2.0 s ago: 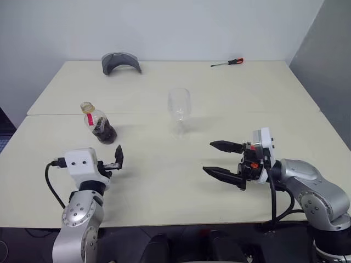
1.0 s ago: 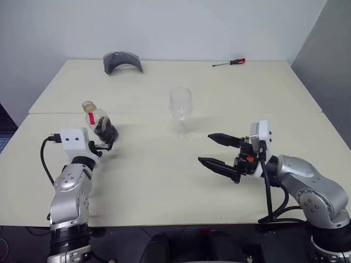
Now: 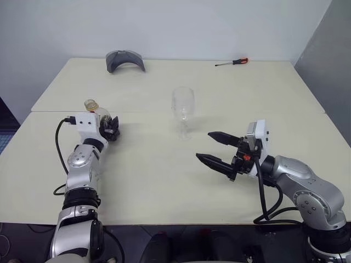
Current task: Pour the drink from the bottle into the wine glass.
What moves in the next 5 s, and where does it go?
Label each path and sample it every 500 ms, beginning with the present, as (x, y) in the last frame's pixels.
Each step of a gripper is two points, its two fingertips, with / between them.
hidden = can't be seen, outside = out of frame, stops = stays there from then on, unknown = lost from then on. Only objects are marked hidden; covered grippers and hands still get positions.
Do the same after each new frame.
clear plastic drink bottle: (103, 121) (106, 121) (139, 78) (152, 69) (153, 69) (150, 70) (148, 69) (148, 68) (148, 65) (147, 62) (145, 61)
left gripper: (89, 117)/(117, 116) (91, 116)/(114, 117) (126, 71)/(150, 80) (141, 57)/(161, 76) (146, 54)/(154, 80) (146, 54)/(146, 82) (145, 53)/(141, 80) (145, 53)/(139, 79) (146, 49)/(139, 76) (146, 47)/(138, 74) (144, 46)/(136, 72)
right gripper: (196, 155)/(207, 134) (195, 152)/(207, 131) (197, 110)/(212, 93) (191, 99)/(208, 83) (188, 99)/(205, 83) stops

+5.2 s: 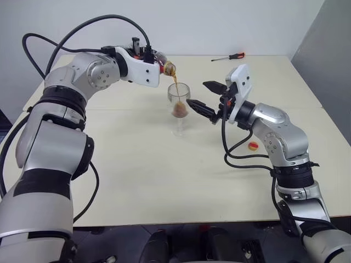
clear plastic drink bottle: (145, 60) (145, 60) (145, 60) (145, 60) (145, 58) (146, 57) (146, 56) (145, 55) (146, 53) (149, 51) (116, 55)
left gripper: (143, 45)/(135, 72) (143, 45)/(135, 72) (143, 45)/(136, 72) (144, 44)/(136, 70) (144, 43)/(136, 69) (145, 42)/(136, 68) (145, 40)/(136, 67) (145, 39)/(135, 66) (144, 37)/(137, 64) (141, 35)/(143, 64) (102, 48)/(119, 62)
right gripper: (186, 100)/(202, 83) (186, 100)/(202, 84) (186, 99)/(202, 83) (186, 99)/(202, 83) (186, 100)/(202, 83) (185, 100)/(201, 83) (186, 100)/(201, 83) (185, 100)/(201, 83) (185, 99)/(201, 82) (186, 99)/(202, 82) (190, 121)/(203, 101)

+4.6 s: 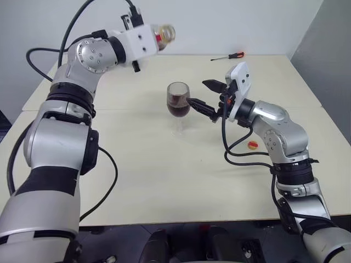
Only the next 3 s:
clear plastic drink bottle: (147, 43) (108, 57) (81, 78) (92, 95) (104, 111) (105, 115) (108, 115)
left gripper: (136, 30)/(145, 58) (94, 53)/(113, 63) (63, 77)/(91, 75) (73, 92)/(103, 90) (84, 107)/(114, 104) (81, 123)/(115, 122) (92, 147)/(128, 146)
right gripper: (186, 99)/(202, 82) (191, 126)/(204, 106) (195, 145)/(206, 122) (196, 138)/(209, 117) (197, 131)/(213, 112) (198, 132)/(214, 114) (228, 140)/(256, 132)

